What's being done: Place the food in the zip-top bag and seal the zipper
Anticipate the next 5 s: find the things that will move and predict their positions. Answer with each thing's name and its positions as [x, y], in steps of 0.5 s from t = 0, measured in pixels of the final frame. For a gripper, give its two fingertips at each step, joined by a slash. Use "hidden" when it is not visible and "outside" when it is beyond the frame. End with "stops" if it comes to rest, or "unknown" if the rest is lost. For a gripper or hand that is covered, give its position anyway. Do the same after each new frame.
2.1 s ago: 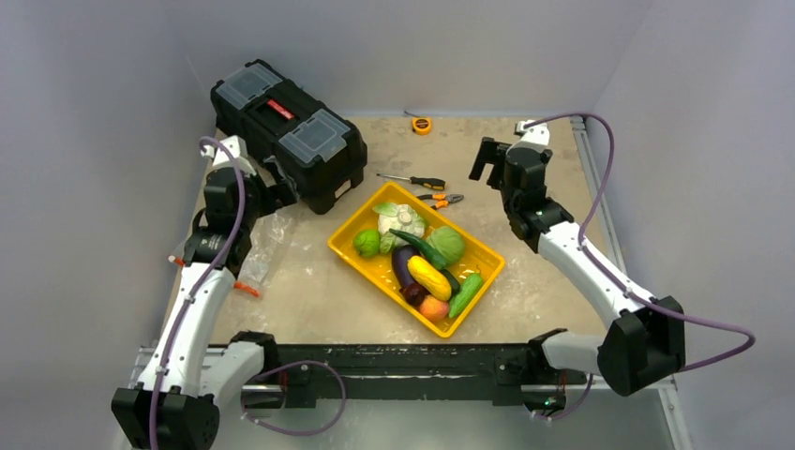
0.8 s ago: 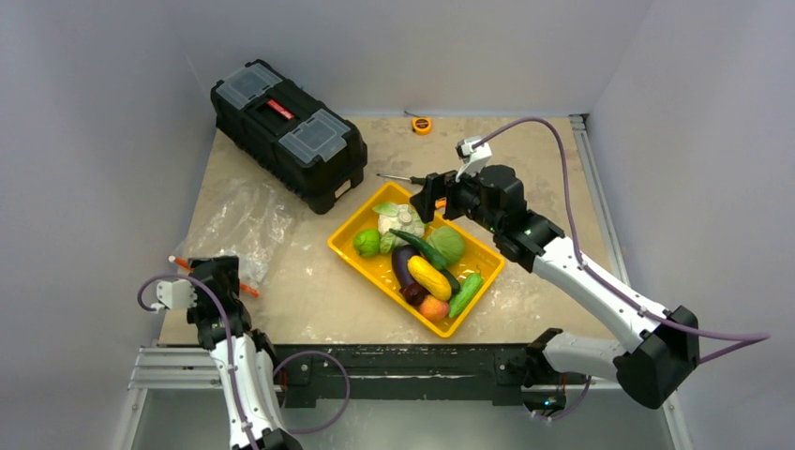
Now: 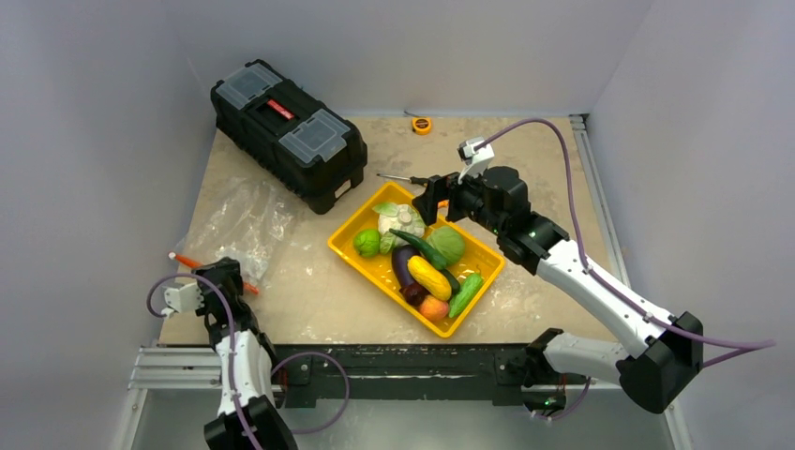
clear zip-top bag with orange zipper: [241, 234] [240, 231] [237, 233] hidden hidden [273, 246] [288, 244] [295, 246] [296, 248] [297, 253] [299, 258]
robot's left gripper: [225, 281]/[224, 260] [228, 274]/[228, 270] [213, 263]/[213, 262] [193, 263]/[194, 261] [168, 242]/[169, 241] [275, 247]/[276, 247] [308, 257]/[309, 258] [312, 258]/[313, 258] [302, 252]/[330, 264] [306, 224]/[327, 233] [308, 243]/[325, 254]
robot's right gripper: [413, 200]/[447, 188] [414, 200]/[448, 187] [411, 201]/[444, 188] [403, 208]/[435, 195] [400, 211]/[432, 198] [383, 228]/[413, 222] [340, 229]/[368, 237] [328, 228]/[346, 235] [328, 240]/[330, 240] [323, 247]/[324, 247] [326, 239]/[328, 240]

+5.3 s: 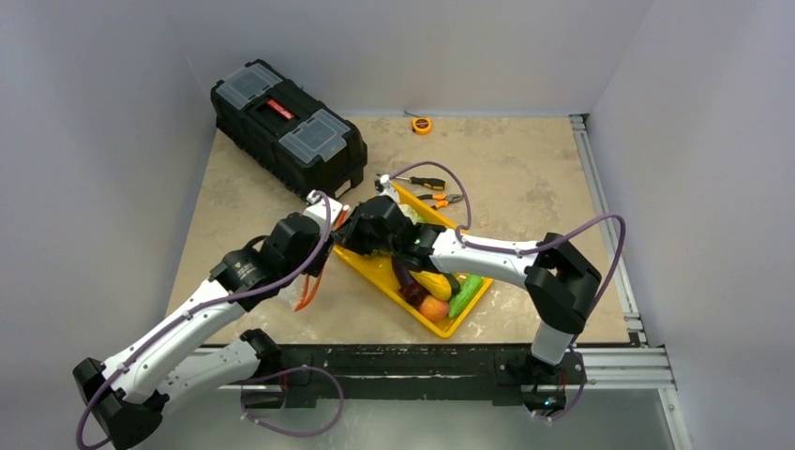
clear zip-top bag with orange zipper: [299, 261] [291, 263] [286, 262] [281, 262] [283, 262] [283, 262] [284, 262] [285, 262] [286, 262] [283, 262] [273, 260]
small dark red fruit: [414, 293] [414, 293] [414, 293] [414, 293] [414, 293] [414, 293] [414, 293] [369, 327] [331, 345] [328, 337] [328, 337]
yellow squash: [429, 277] [429, 277] [429, 277] [429, 277] [429, 277] [429, 277] [429, 277] [420, 283] [414, 288] stops
robot's left gripper: [304, 243]/[320, 252] [298, 241]/[306, 245] [292, 241]/[293, 241] [291, 241]/[292, 242] [293, 242]/[295, 243] [295, 243]/[296, 243] [296, 243]/[297, 244] [296, 244]/[298, 244] [297, 244]/[298, 244] [296, 244]/[297, 244] [284, 239]/[286, 239]
robot's right gripper: [329, 238]/[330, 238] [317, 241]/[319, 242] [311, 248]/[314, 248] [320, 247]/[338, 240] [379, 224]/[404, 216] [413, 238]/[430, 230] [414, 240]/[426, 233] [413, 240]/[419, 236] [410, 215]/[417, 212] [412, 225]/[421, 221] [373, 254]/[394, 237]

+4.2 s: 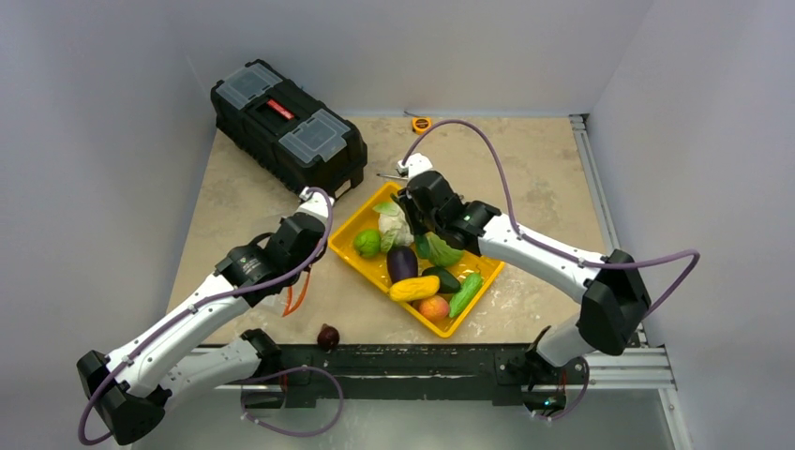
clear zip-top bag with orange zipper: [286, 262] [282, 262] [267, 259] [263, 257] [264, 257] [267, 259] [277, 260] stops
small dark red fruit: [328, 337] [328, 337] [328, 337] hidden hidden hidden [333, 303] [336, 284] [322, 244] [313, 233] [309, 235]
robot's left gripper: [297, 244]/[298, 244] [293, 242]/[295, 243] [273, 236]/[274, 236] [266, 235]/[267, 235] [267, 235]/[268, 235] [270, 235]/[272, 235] [284, 237]/[286, 238] [296, 241]/[298, 241] [294, 240]/[295, 240] stops
robot's right gripper: [409, 216]/[416, 213] [411, 233]/[428, 225] [341, 286]/[359, 261] [320, 362]/[331, 328] [321, 346]/[334, 319] [322, 342]/[330, 325] [329, 325]/[340, 309] [331, 293]/[344, 278] [315, 258]/[327, 244] [302, 238]/[315, 226] [309, 243]/[323, 232]

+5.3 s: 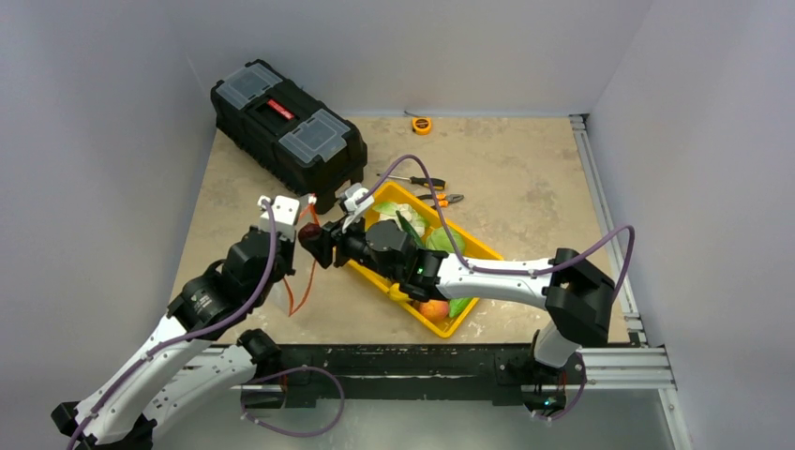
small dark red fruit: [309, 235] [278, 292] hidden hidden hidden hidden hidden hidden hidden hidden hidden
yellow squash: [414, 288] [414, 288] [414, 288] [414, 288] [414, 288] hidden hidden hidden [314, 223] [311, 223] [307, 232]
robot's right gripper: [305, 241]/[319, 230] [298, 247]/[321, 229] [319, 248]/[341, 230] [387, 255]/[411, 240] [393, 298]/[414, 271] [395, 303]/[411, 275] [399, 289]/[408, 273] [371, 254]/[384, 240] [323, 226]/[333, 214] [305, 217]/[315, 205] [302, 224]/[312, 212]

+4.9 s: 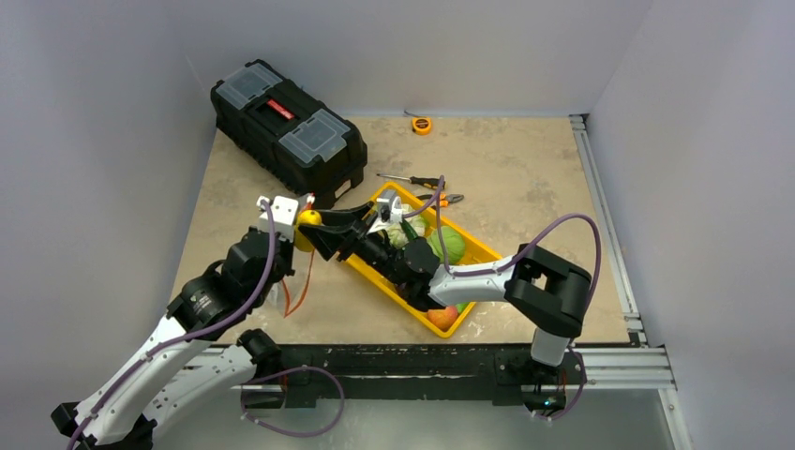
yellow squash: [307, 230] [308, 239] [291, 264] [281, 280] stops
purple eggplant: [404, 276] [404, 276] [404, 276] [404, 276] [404, 276] [404, 276] hidden hidden [402, 247] [386, 245] [336, 240]
robot's right gripper: [301, 224]/[312, 212] [301, 233]/[313, 220] [305, 241]/[328, 222] [344, 244]/[368, 227] [390, 267]/[417, 264] [393, 275]/[418, 274] [388, 269]/[415, 268] [390, 271]/[416, 269] [396, 263]/[421, 261] [389, 255]/[412, 251] [319, 256]/[338, 247]

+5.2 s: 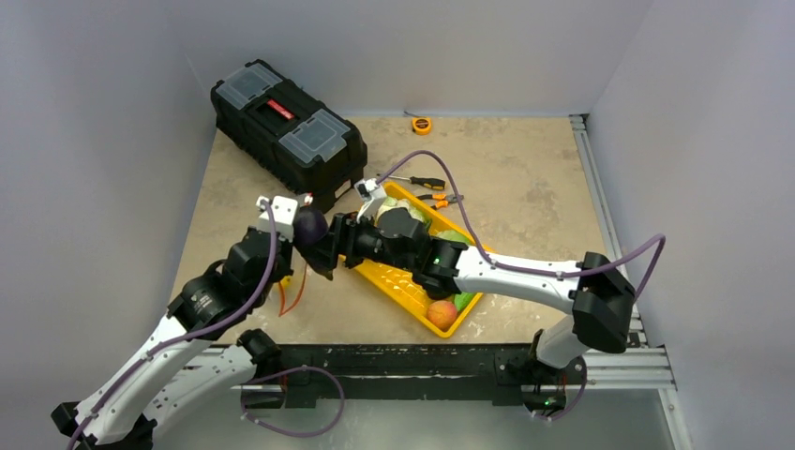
clear zip-top bag with orange zipper: [280, 261] [287, 259] [288, 258] [290, 256] [291, 256] [293, 256] [293, 258] [292, 261] [292, 263] [293, 265] [299, 264]
yellow squash: [281, 280] [284, 276] [287, 273] [289, 270] [291, 268] [293, 266] [293, 270] [291, 277] [288, 284] [293, 285] [295, 281]
purple eggplant: [313, 239] [313, 250] [311, 250] [310, 248] [308, 243] [304, 244] [301, 248] [297, 253] [293, 258] [294, 261] hidden
robot's left gripper: [285, 239]/[287, 239] [285, 240]/[287, 240] [285, 240]/[287, 240] [289, 239]/[290, 240] [289, 239]/[291, 239] [286, 238]/[287, 239] [291, 240]/[293, 241] [290, 240]/[292, 240] [290, 239]/[292, 240] [290, 240]/[291, 240] [301, 242]/[303, 243]
robot's right gripper: [304, 252]/[322, 246] [303, 258]/[322, 257] [297, 256]/[318, 255] [296, 254]/[318, 250] [295, 245]/[316, 245] [291, 243]/[310, 247] [286, 247]/[313, 243] [301, 255]/[330, 247] [352, 252]/[378, 243] [379, 238]/[409, 234] [370, 231]/[398, 236]

